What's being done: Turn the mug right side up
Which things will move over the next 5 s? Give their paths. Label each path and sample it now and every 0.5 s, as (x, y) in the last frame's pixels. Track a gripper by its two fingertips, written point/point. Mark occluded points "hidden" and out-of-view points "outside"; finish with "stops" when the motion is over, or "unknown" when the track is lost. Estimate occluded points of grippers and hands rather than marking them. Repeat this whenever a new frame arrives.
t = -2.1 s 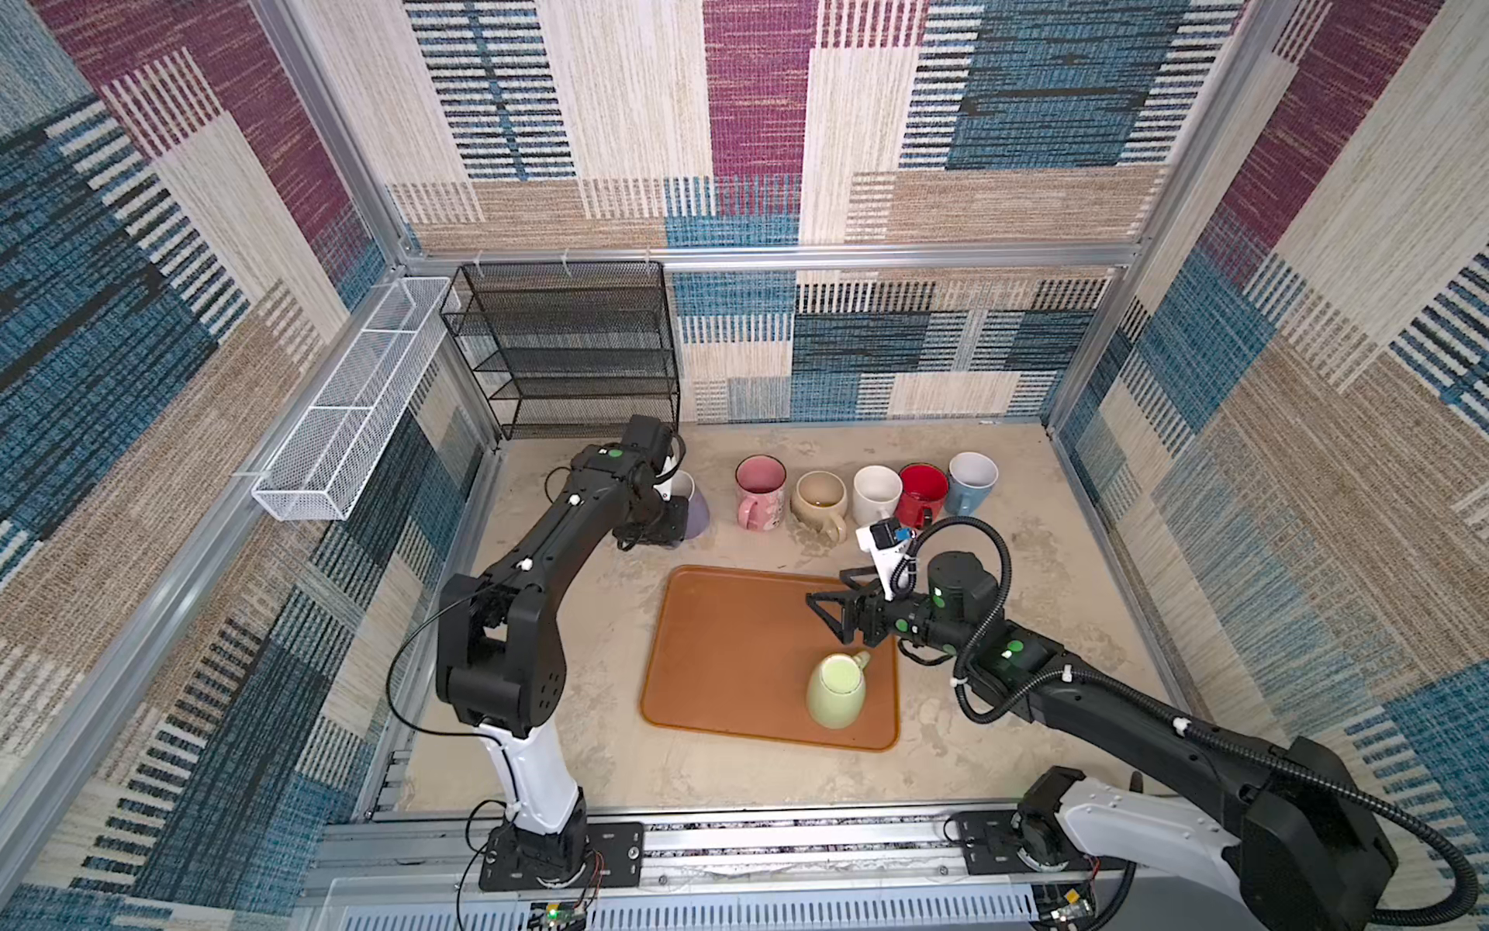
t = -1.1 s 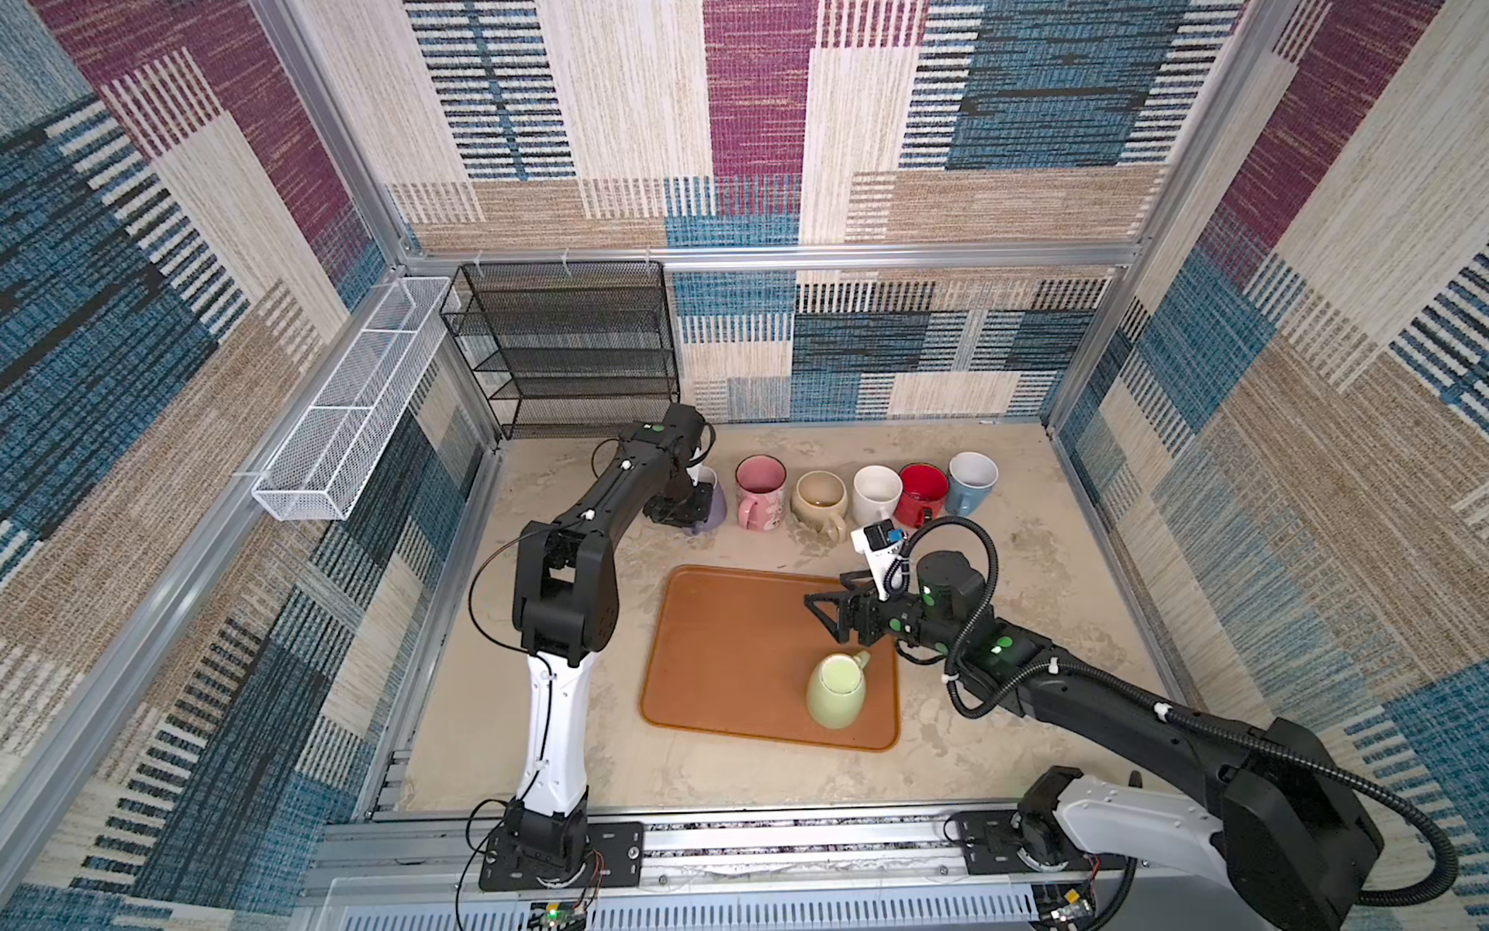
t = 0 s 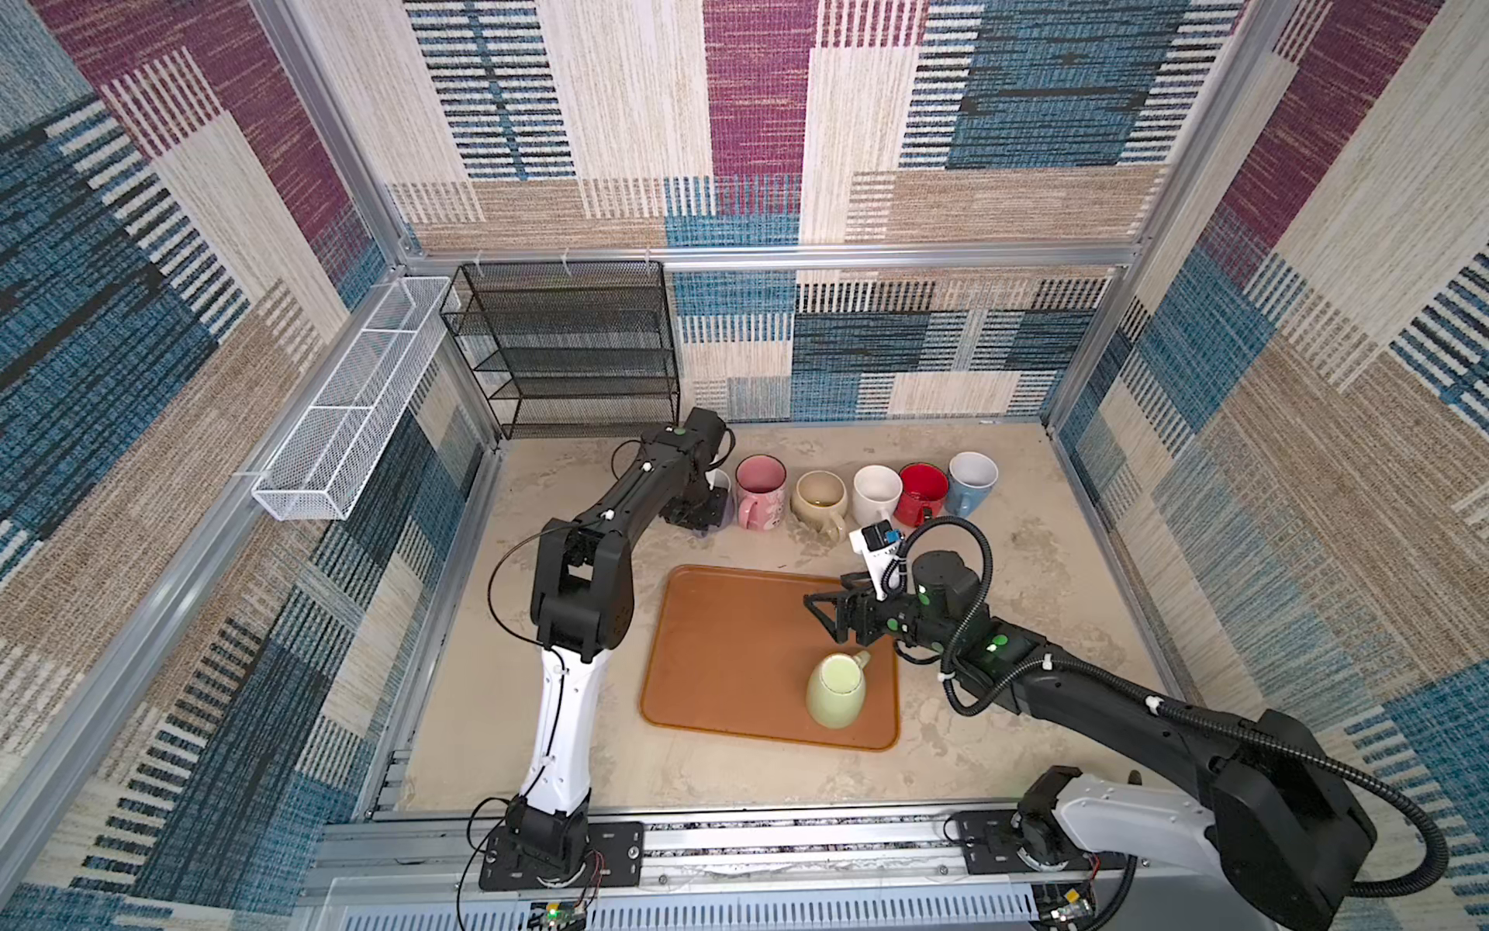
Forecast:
light green mug: (838, 689) (838, 689) (838, 689) (836, 690) (826, 693) (807, 679) (784, 655) (769, 641) stops
robot's left gripper: (698, 527)/(707, 528) (694, 522)/(713, 525) (671, 531)/(708, 537) (683, 557)/(741, 569) (657, 604)/(715, 615) (652, 626)/(707, 636) (651, 632)/(706, 643) (651, 636)/(705, 646) (681, 662)/(728, 673) (727, 678)/(748, 682) (749, 667)/(760, 668)
robot's right gripper: (805, 601)/(839, 582) (803, 595)/(838, 576) (811, 603)/(849, 584) (822, 666)/(864, 646) (814, 701)/(858, 681) (797, 685)/(832, 673) (785, 670)/(807, 663) (768, 650)/(774, 648) (802, 587)/(804, 586) (791, 603)/(793, 603) (794, 631)/(795, 631)

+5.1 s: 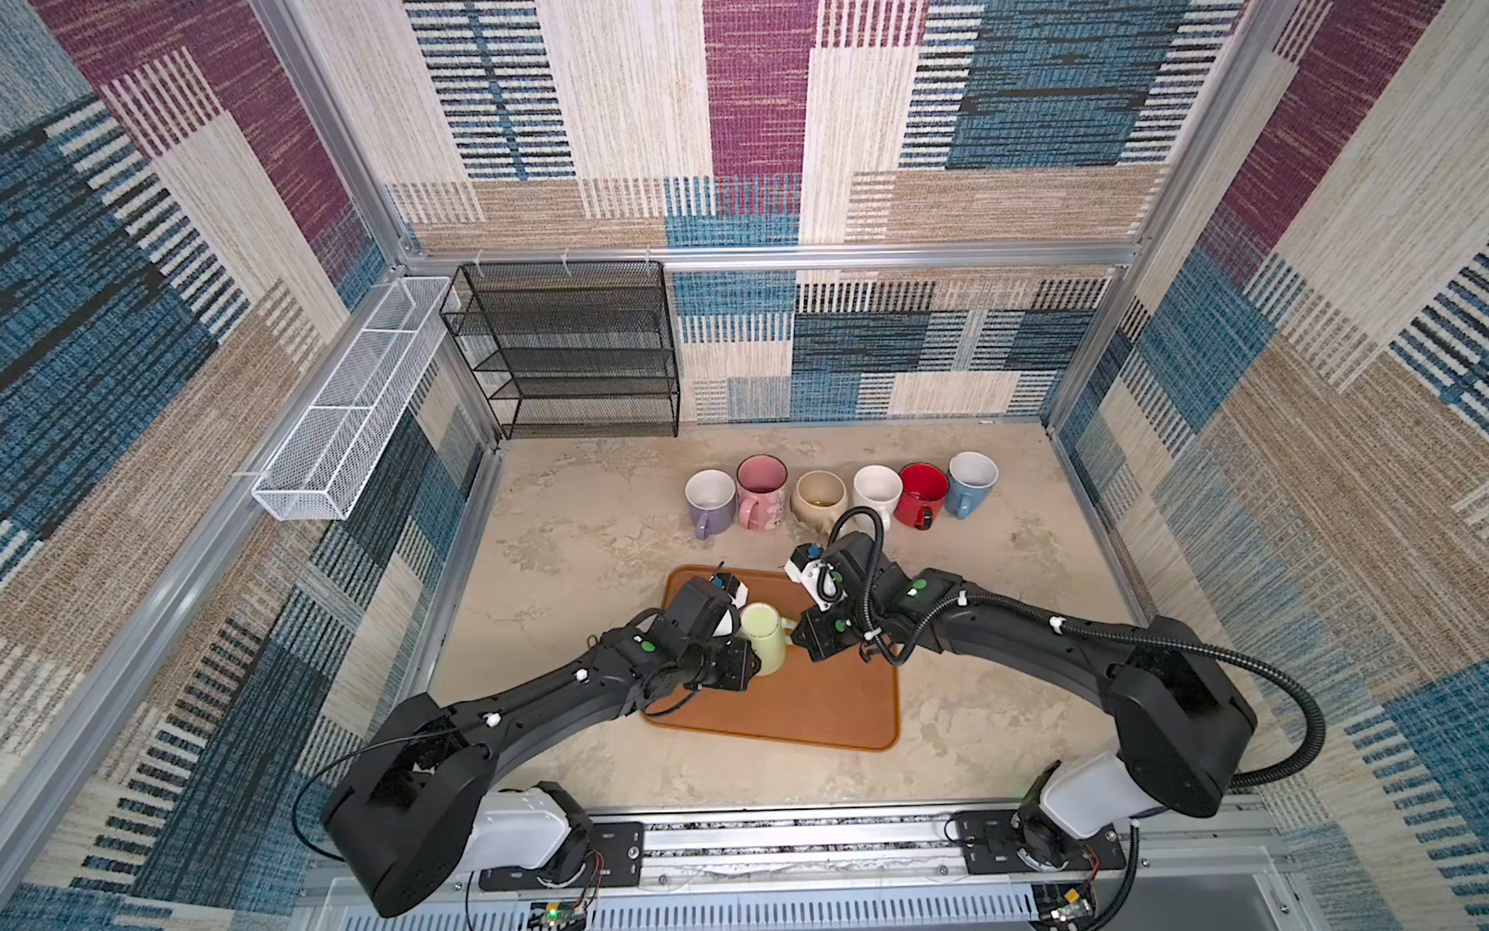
light green mug: (765, 638) (765, 638) (765, 638) (765, 636) (765, 633) (765, 632) (763, 631) (763, 631) (766, 628) (766, 617) (758, 586)
robot's left gripper: (750, 665)/(760, 666) (745, 658)/(755, 659) (742, 665)/(753, 667) (749, 665)/(760, 666) (749, 653)/(759, 654) (722, 637)/(742, 640) (674, 630)/(723, 634) (649, 631)/(709, 633) (640, 634)/(701, 632) (649, 636)/(704, 637) (681, 636)/(724, 643)
robot's right gripper: (793, 640)/(794, 639) (787, 646)/(788, 645) (797, 594)/(798, 593) (794, 627)/(795, 626) (792, 638)/(794, 637) (789, 630)/(810, 619) (773, 646)/(796, 632) (775, 649)/(790, 640) (779, 648)/(787, 643) (781, 641)/(788, 636) (769, 620)/(777, 614)

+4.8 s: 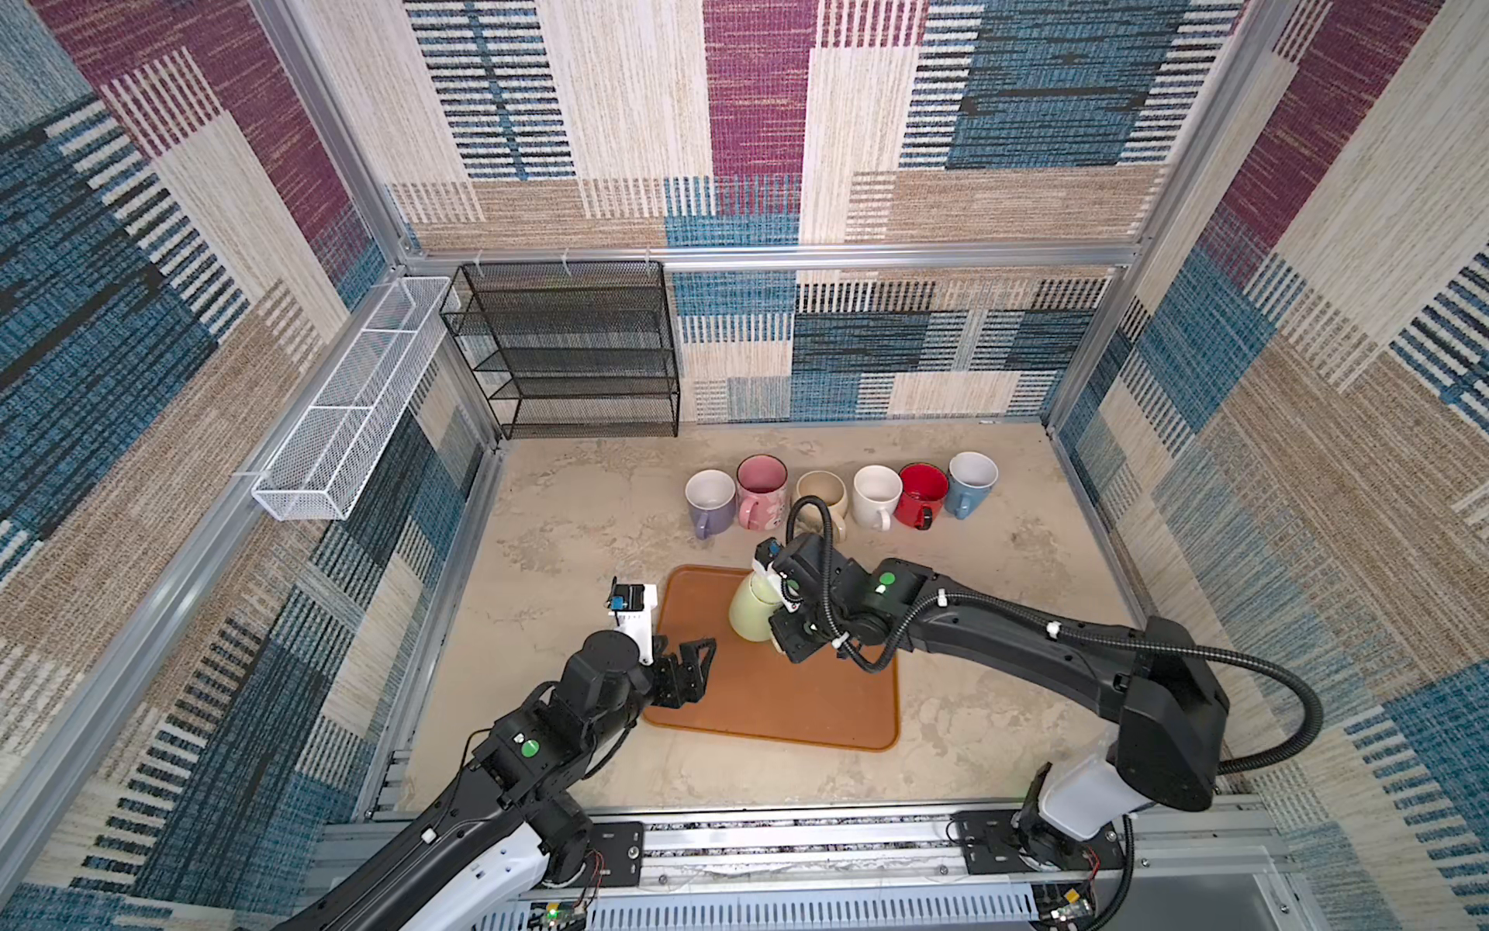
light green mug: (758, 605) (760, 568) (767, 553) (763, 563) (763, 572) (763, 573) (766, 573) (766, 573) (734, 577) (687, 575) (657, 563)
robot's left gripper: (666, 639)/(714, 643) (694, 634)/(732, 647) (731, 628)/(755, 647) (743, 614)/(761, 636) (750, 607)/(761, 626) (758, 605)/(767, 619) (768, 611)/(770, 614) (763, 610)/(767, 615) (731, 616)/(736, 619) (681, 618)/(689, 619) (648, 602)/(658, 602)
robot's right gripper: (775, 632)/(783, 627) (780, 596)/(786, 591) (785, 586)/(788, 580) (784, 597)/(784, 590) (785, 611)/(784, 604) (784, 613)/(782, 606) (783, 614)/(781, 607) (782, 621)/(778, 606) (785, 637)/(782, 598) (783, 635)/(792, 593) (784, 629)/(805, 593)

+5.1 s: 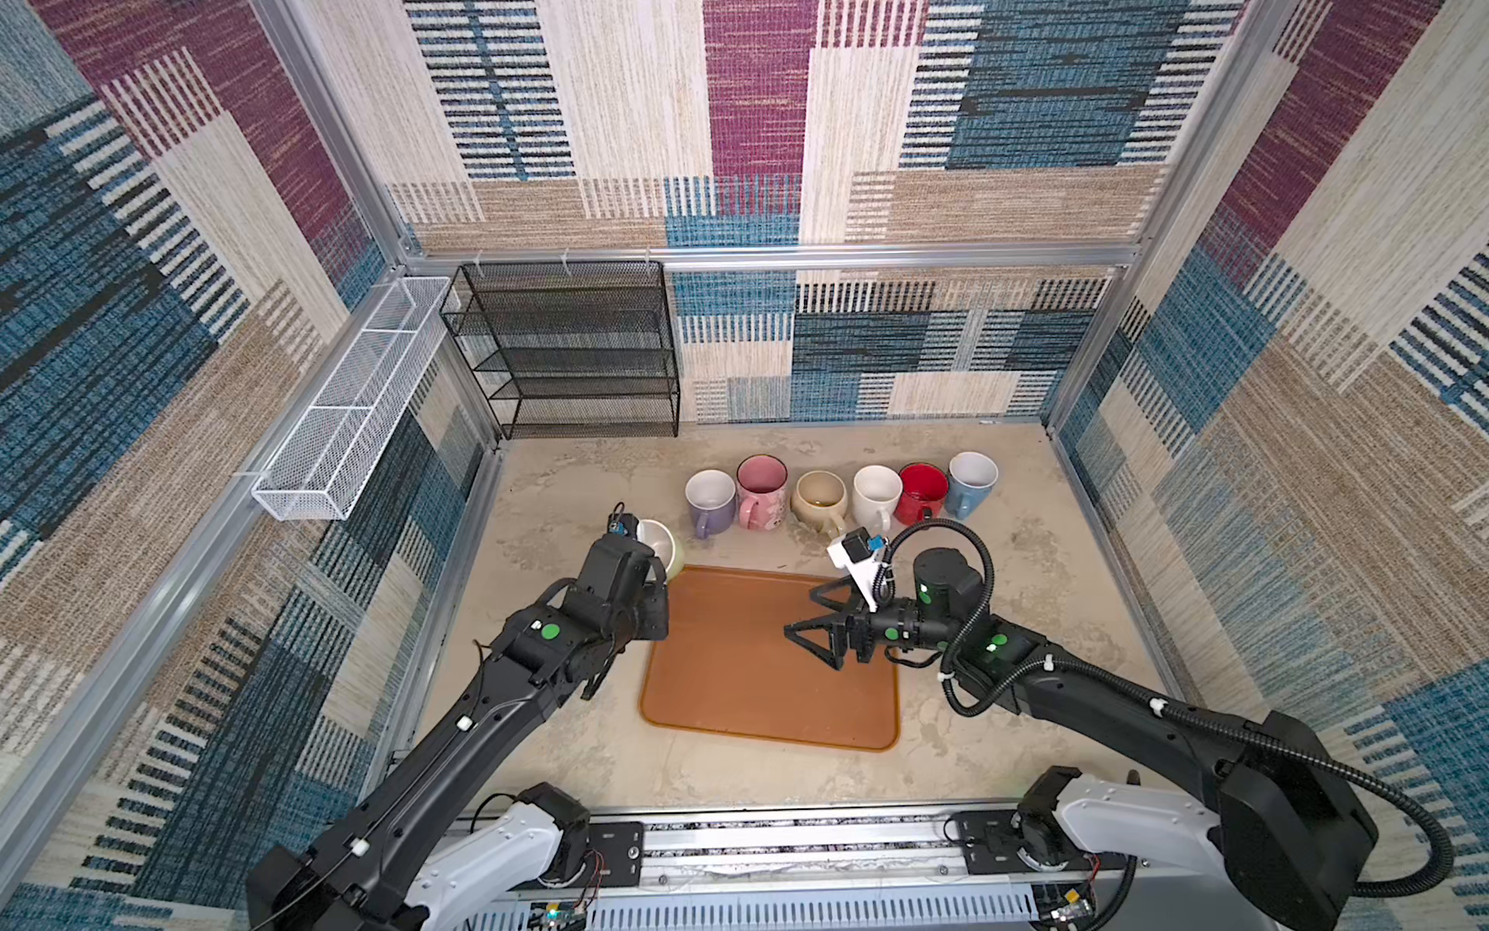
light green mug: (649, 554) (652, 535) (654, 516) (657, 500) stops
robot's left gripper: (644, 595)/(653, 595) (641, 556)/(651, 556) (649, 533)/(657, 533) (649, 529)/(657, 529) (653, 528)/(660, 528) (653, 529)/(660, 529) (652, 523)/(665, 523) (644, 515)/(666, 514) (610, 517)/(670, 514) (579, 622)/(642, 609) (551, 606)/(612, 594)
robot's right gripper: (785, 631)/(808, 597) (787, 639)/(813, 608) (787, 639)/(816, 609) (785, 640)/(815, 611) (784, 640)/(814, 611) (784, 640)/(814, 611) (784, 640)/(814, 611) (786, 636)/(816, 605) (807, 610)/(845, 580) (871, 586)/(928, 571) (953, 548)/(1014, 562)

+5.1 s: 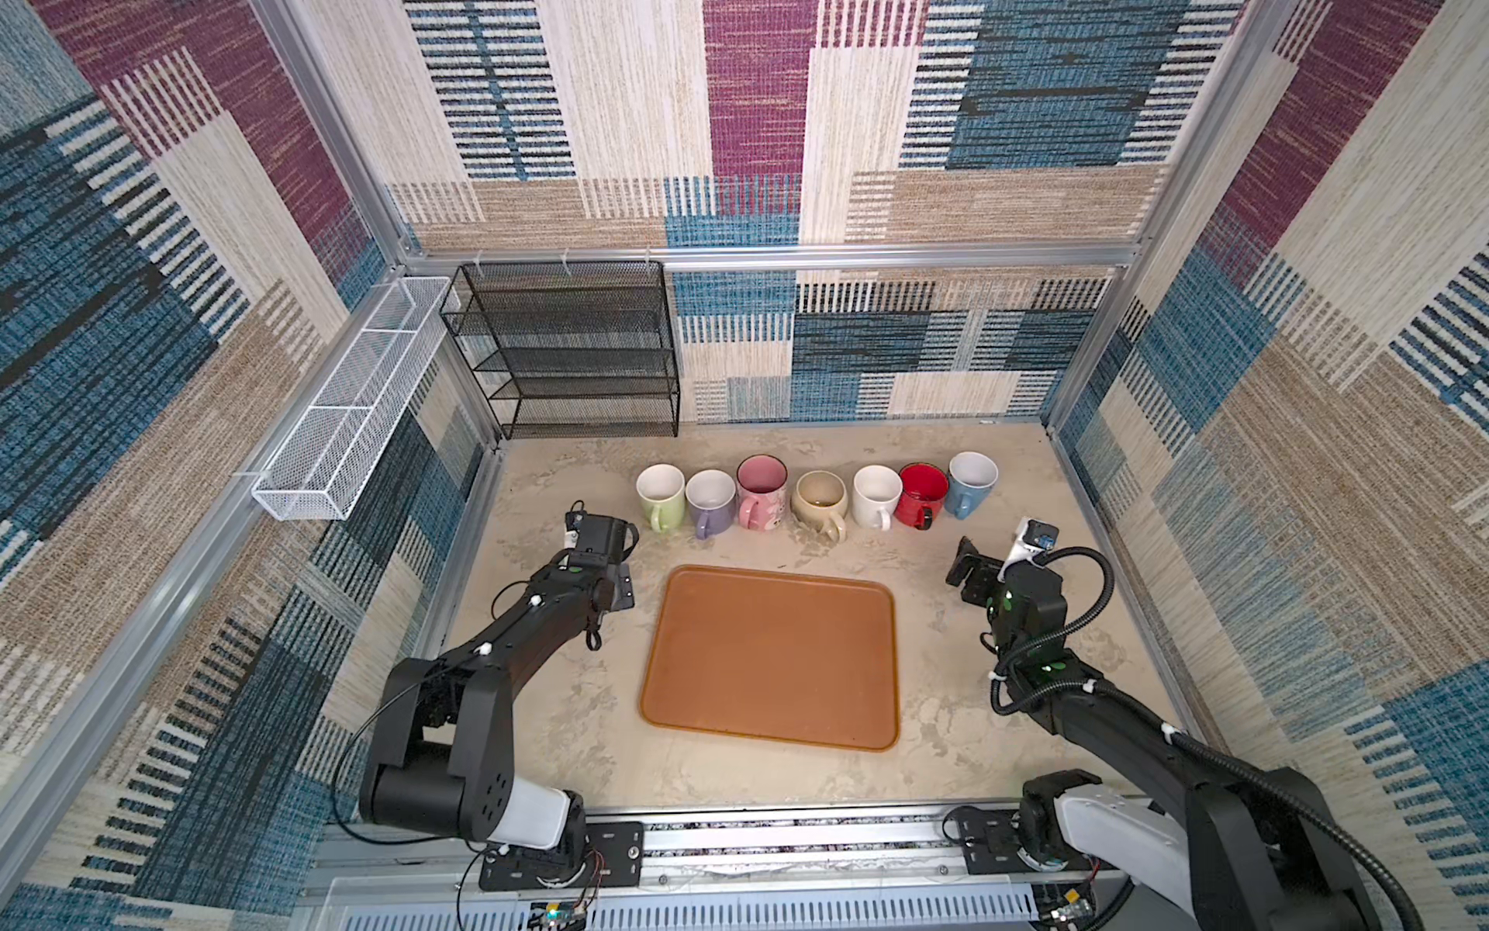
robot's left gripper: (549, 597)/(609, 588) (546, 572)/(603, 564) (541, 580)/(600, 568) (553, 551)/(611, 545) (558, 559)/(615, 555) (558, 559)/(615, 555) (558, 559)/(615, 555) (558, 559)/(615, 555) (549, 593)/(607, 585) (549, 556)/(607, 548) (550, 556)/(608, 549)
robot's right gripper: (963, 541)/(1023, 559) (978, 525)/(1037, 545) (1000, 556)/(1062, 577) (968, 577)/(1030, 582) (965, 537)/(1026, 540) stops

